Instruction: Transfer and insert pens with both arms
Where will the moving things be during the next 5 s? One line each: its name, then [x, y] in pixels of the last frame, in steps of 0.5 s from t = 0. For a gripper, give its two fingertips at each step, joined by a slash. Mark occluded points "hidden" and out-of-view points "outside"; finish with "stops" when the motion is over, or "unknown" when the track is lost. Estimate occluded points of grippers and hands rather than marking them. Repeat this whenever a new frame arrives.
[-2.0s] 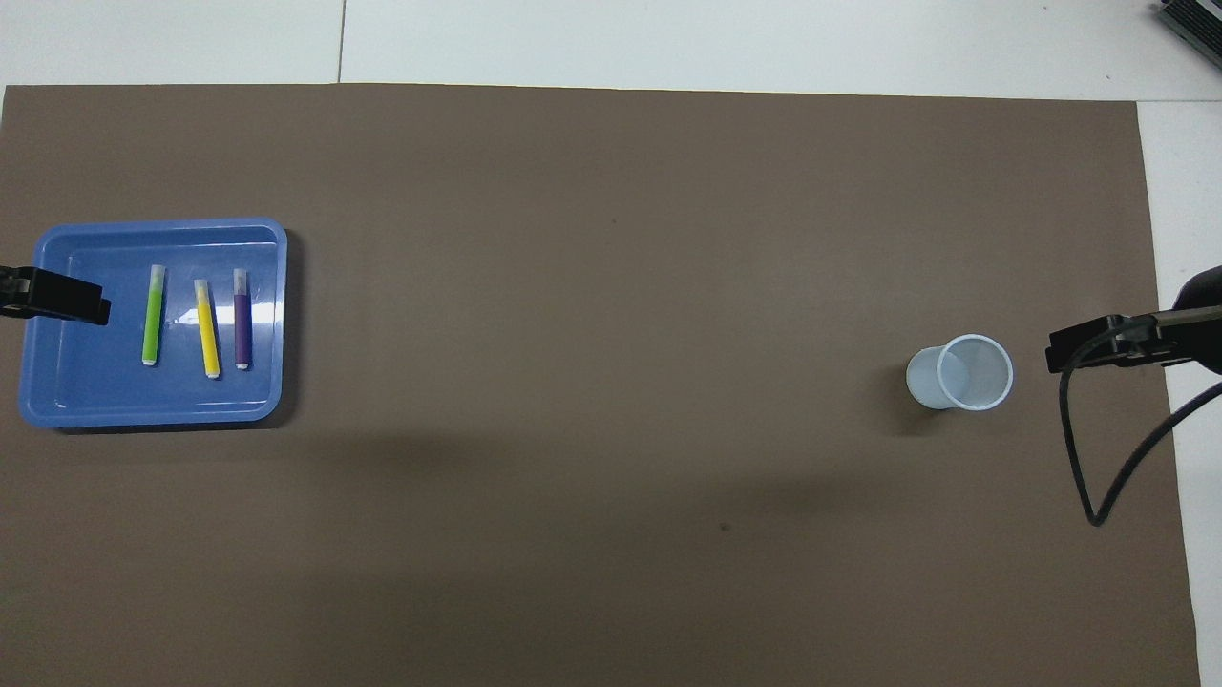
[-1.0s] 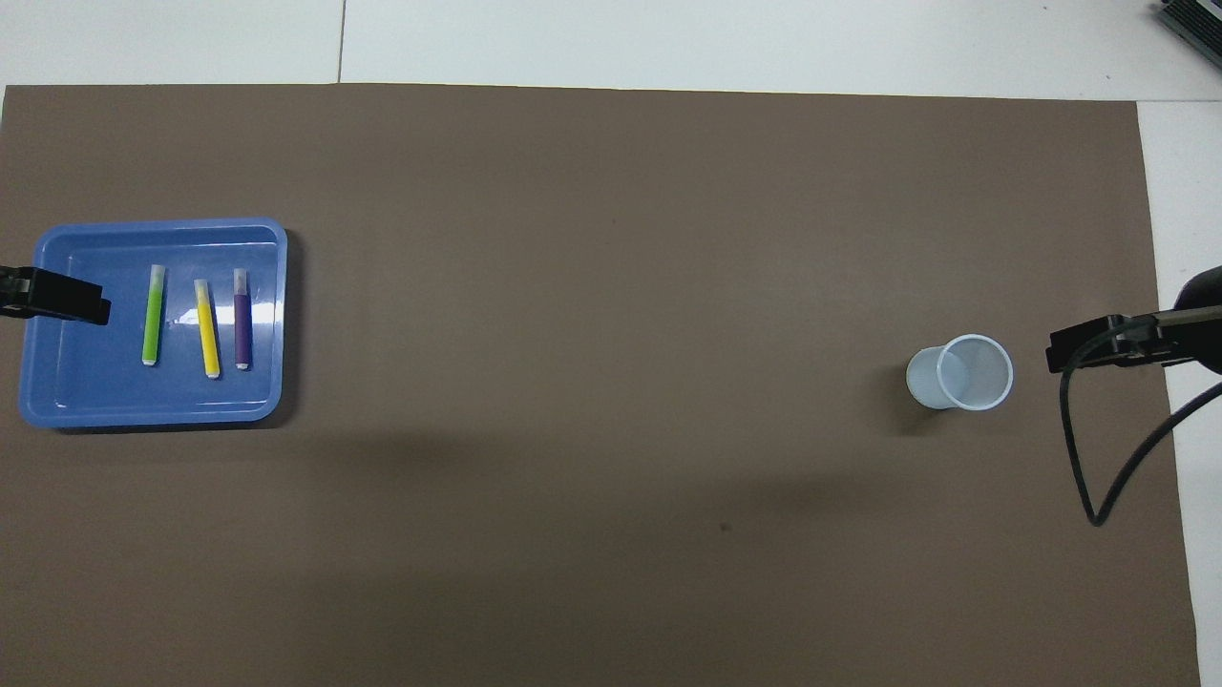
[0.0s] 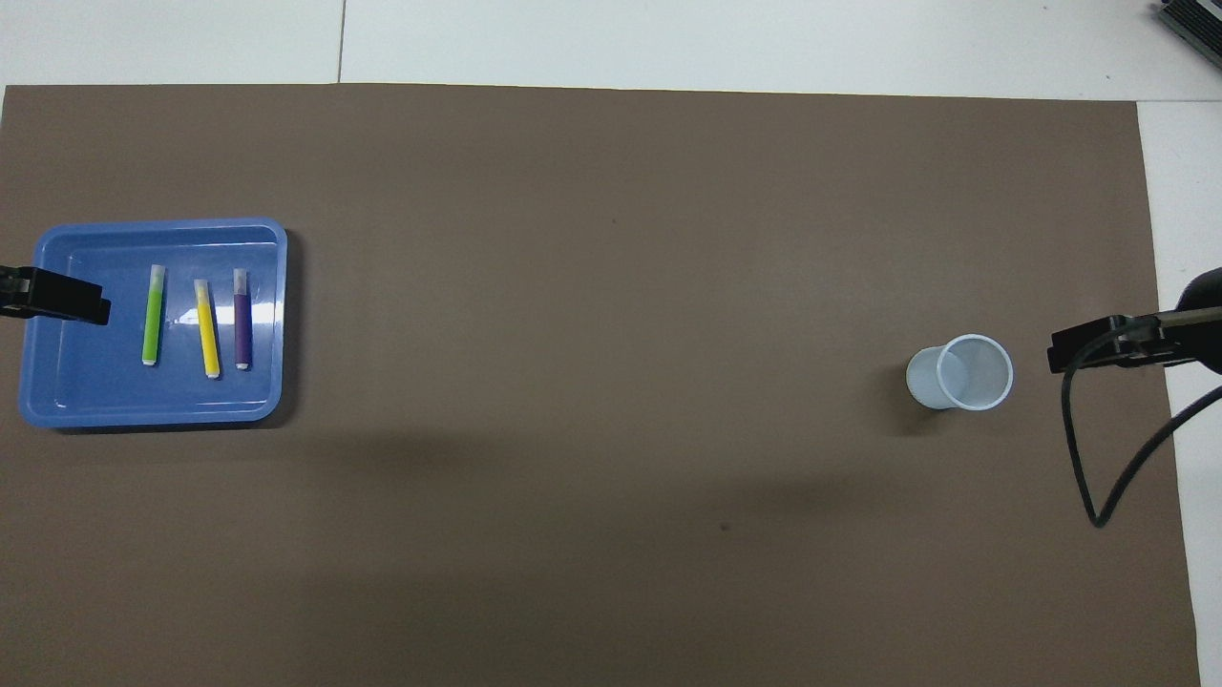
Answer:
robot's left gripper: [95, 310]/outside [95, 310]/outside [87, 312]/outside [86, 316]/outside [87, 303]/outside [117, 293]/[19, 290] [148, 312]/[62, 317] [182, 315]/[109, 322] [228, 297]/[163, 307] [234, 298]/[174, 307] [239, 299]/[186, 306]

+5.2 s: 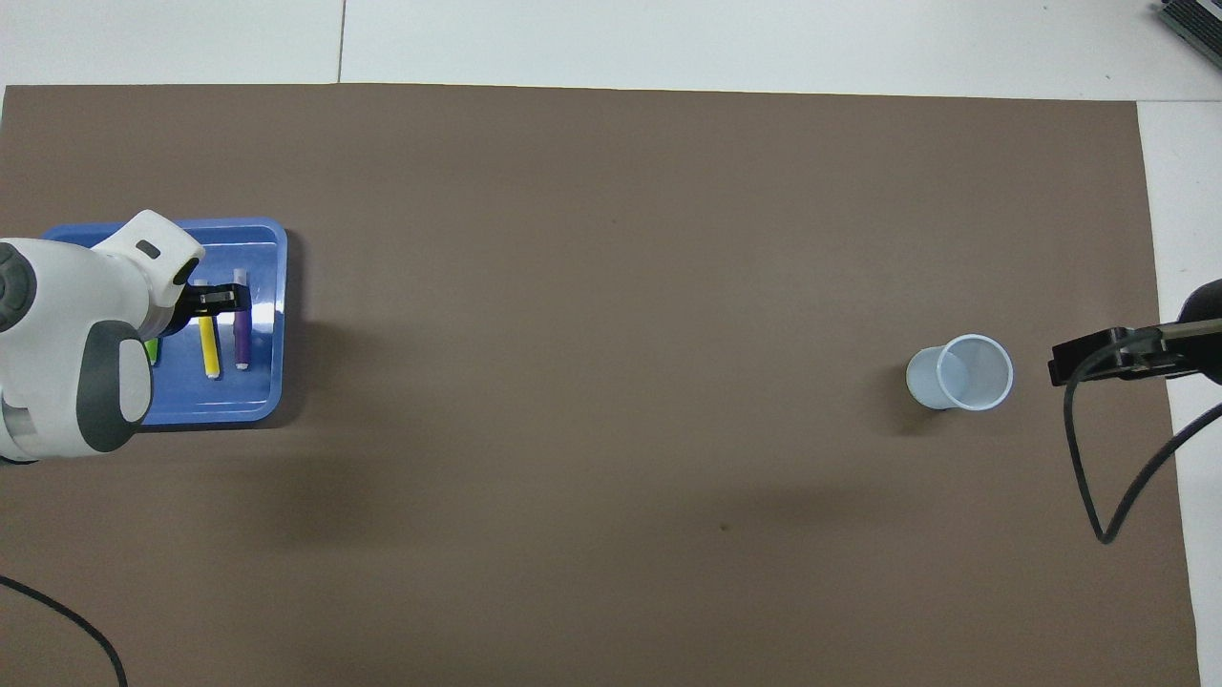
robot's left gripper: [243, 299]/[191, 306] [251, 300]/[200, 307] [256, 301]/[205, 307] [263, 301]/[212, 307] [267, 303]/[222, 308] [266, 303]/[223, 308] [262, 302]/[230, 306] [261, 302]/[232, 305] stops
robot's right gripper: [1166, 361]/[1057, 370] [1161, 361]/[1053, 373] [1141, 356]/[1037, 368] [1134, 359]/[1031, 371] [1128, 359]/[1025, 372] [1114, 358]/[1012, 368] [1109, 365]/[1008, 374] stops

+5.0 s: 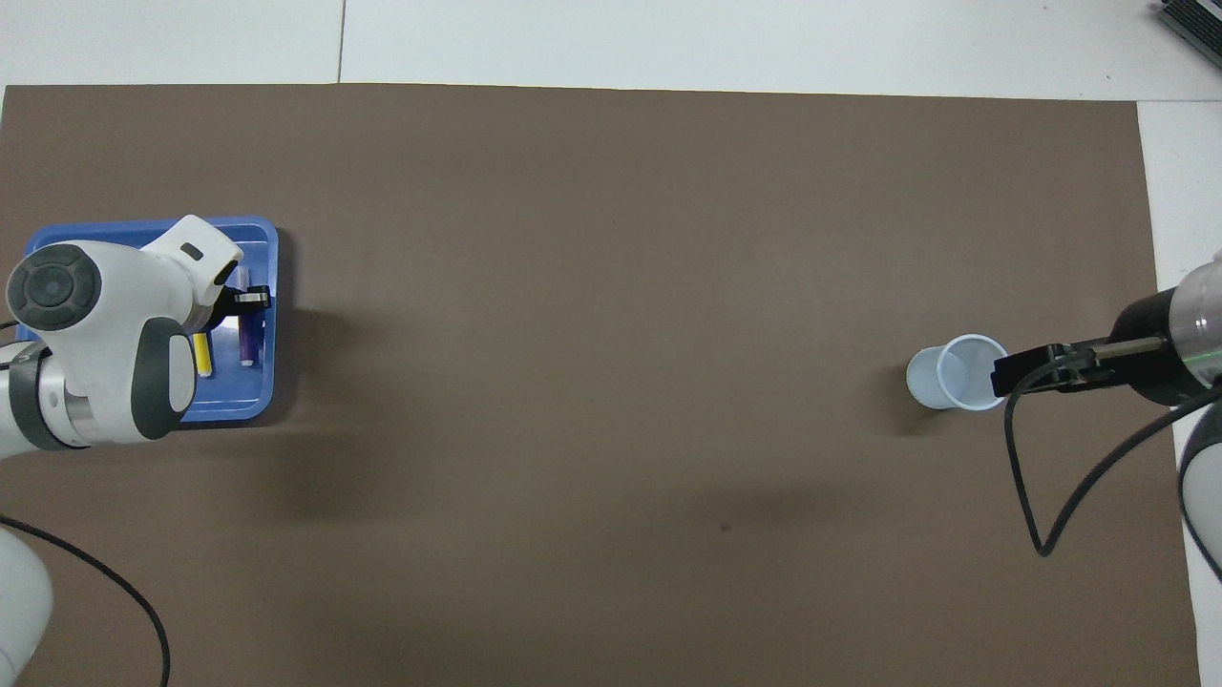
purple pen: [246, 317] [246, 317] [246, 316] [244, 316] [244, 318] [240, 323] [228, 328] [192, 345] [170, 350] [159, 348] [139, 318]
robot's left gripper: [251, 301]/[239, 302] [251, 301]/[239, 302] [251, 299]/[239, 300] [251, 299]/[239, 301] [251, 302]/[238, 303] [249, 307]/[236, 308] [233, 313]/[219, 315] [202, 332]/[187, 334] [174, 333]/[159, 336] [151, 321]/[137, 330] [133, 299]/[125, 314]
robot's right gripper: [1108, 371]/[1007, 380] [1108, 372]/[1007, 380] [1108, 372]/[1007, 381] [1107, 373]/[1007, 381] [1107, 373]/[1006, 382] [1107, 374]/[1006, 382] [1108, 374]/[1007, 382] [1106, 375]/[1006, 384] [1102, 386]/[1002, 395] [1096, 387]/[998, 404] [1081, 396]/[987, 414]

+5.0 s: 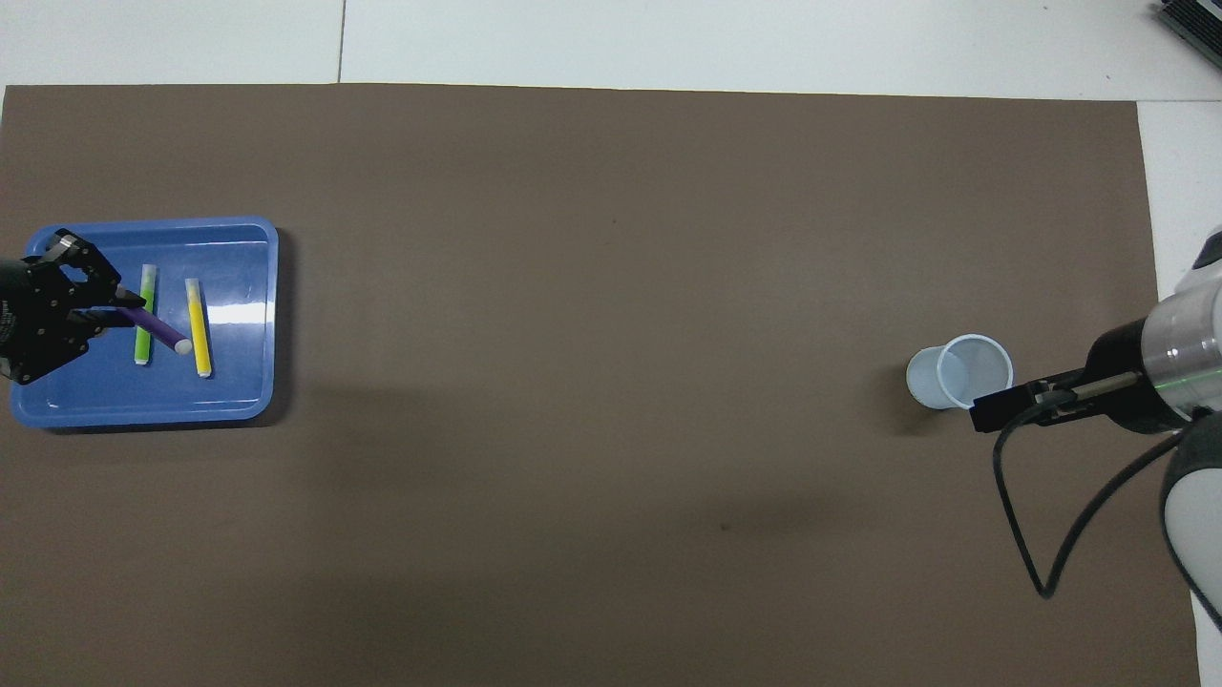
purple pen: [137, 317] [135, 309] [217, 315] [345, 340] [432, 384] [482, 421] [490, 434] [491, 440] [494, 444] stops
robot's left gripper: [130, 298]/[123, 313] [99, 290]/[96, 307] [199, 294]/[196, 311] [339, 321]/[337, 339] [423, 372]/[420, 390] [461, 404]/[458, 422] [466, 413]/[463, 431] [466, 419]/[463, 438] [472, 426]/[470, 445] stops
robot's right gripper: [1078, 397]/[985, 415] [1022, 410]/[941, 396] [940, 402]/[871, 366] [832, 405]/[773, 349] [744, 411]/[685, 348] [674, 419]/[620, 349] [614, 451]/[558, 380] [591, 464]/[534, 393] [578, 459]/[522, 389] [566, 469]/[512, 399] [555, 477]/[508, 412]

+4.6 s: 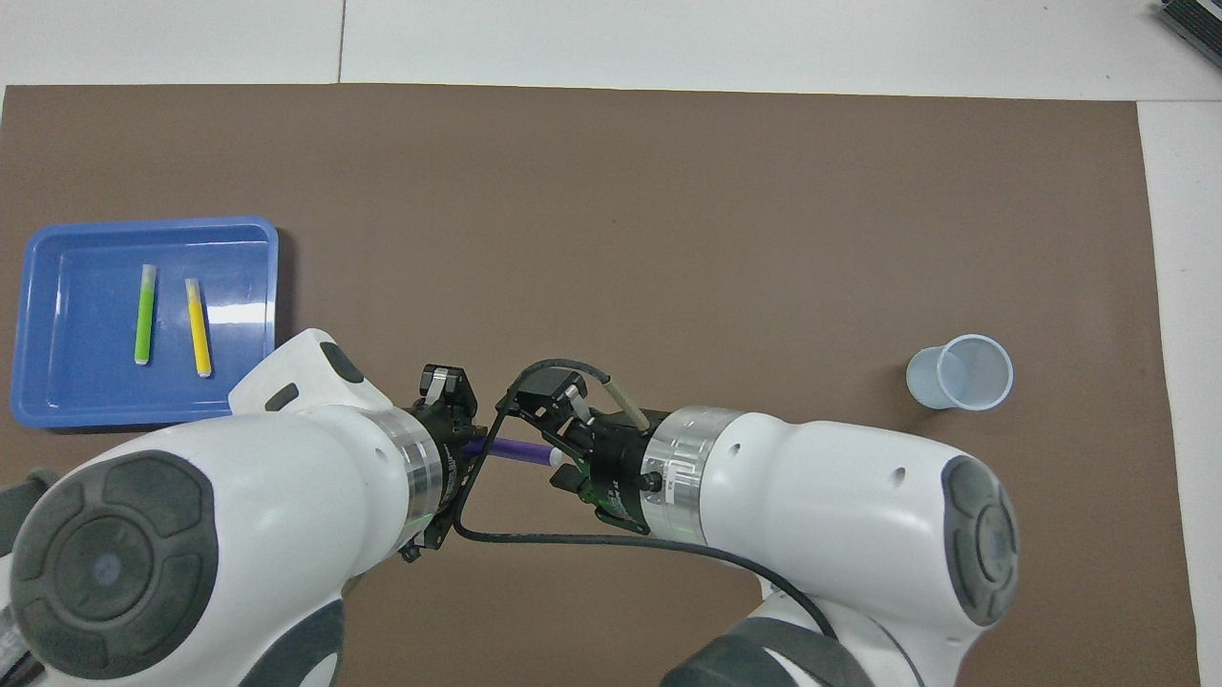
purple pen: [500, 447] [501, 448] [503, 449] [508, 454] [513, 459] [514, 460] [512, 460] [516, 464] [516, 464] [527, 457] [540, 455]
robot's left gripper: [474, 428]/[472, 447] [475, 429]/[473, 447] [475, 429]/[473, 448] [476, 431]/[474, 449] [481, 437]/[479, 455] [479, 439]/[477, 458] [480, 441]/[477, 459] [481, 442]/[479, 461] [481, 442]/[479, 461] [490, 432]/[483, 483] [491, 420]/[479, 503]
robot's right gripper: [562, 469]/[512, 402] [551, 479]/[506, 416] [548, 487]/[504, 426] [544, 484]/[505, 429] [537, 476]/[508, 436] [537, 475]/[508, 437] [530, 468]/[512, 444] stops

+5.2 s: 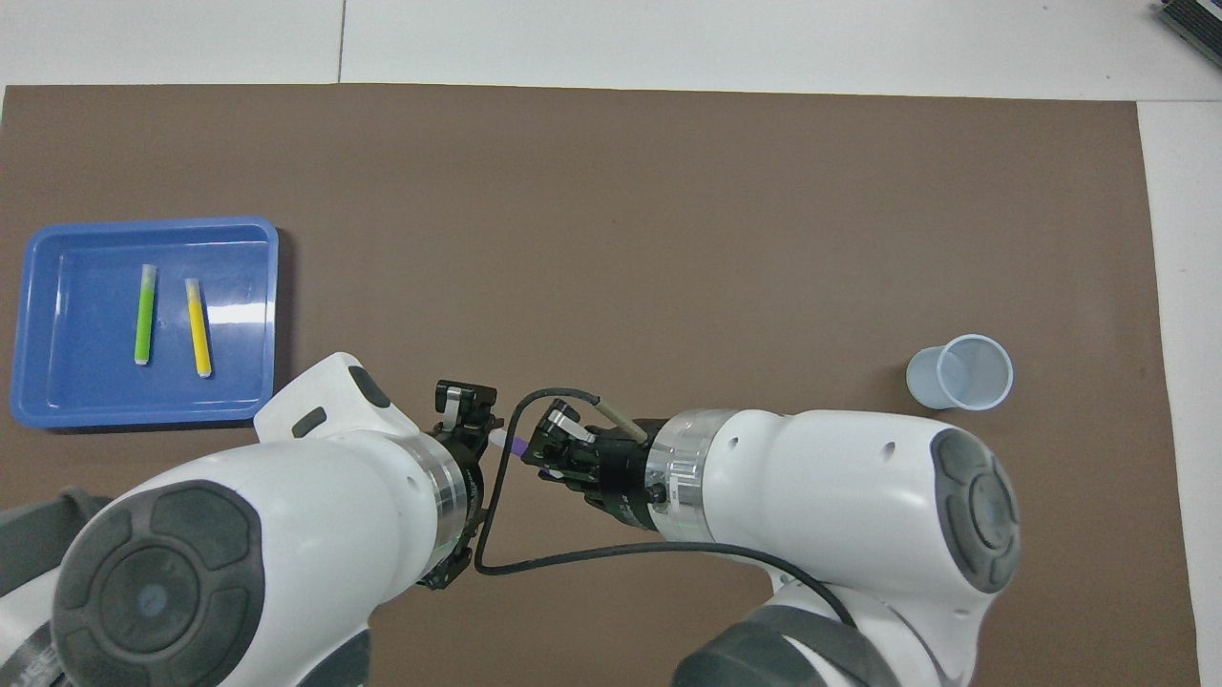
purple pen: [544, 456] [657, 441] [787, 427] [1003, 390] [1024, 359] [1012, 370] [998, 380] [985, 387] [953, 381] stops
robot's left gripper: [491, 419]/[479, 504] [484, 433]/[452, 510] [345, 414]/[274, 462] [150, 414]/[61, 429] [73, 430]/outside [62, 434]/outside [63, 435]/outside [64, 433]/outside [88, 409]/[1, 410] [136, 370]/[61, 380] [159, 342]/[94, 354]
robot's right gripper: [549, 463]/[536, 451] [679, 444]/[663, 438] [856, 425]/[839, 428] [1026, 379]/[1010, 387] [1052, 349]/[1037, 358] [1040, 364]/[1026, 373] [1022, 377]/[1008, 384] [1036, 369]/[997, 388] [1063, 369]/[1017, 390] [1050, 376]/[995, 392] [998, 398]/[916, 400]

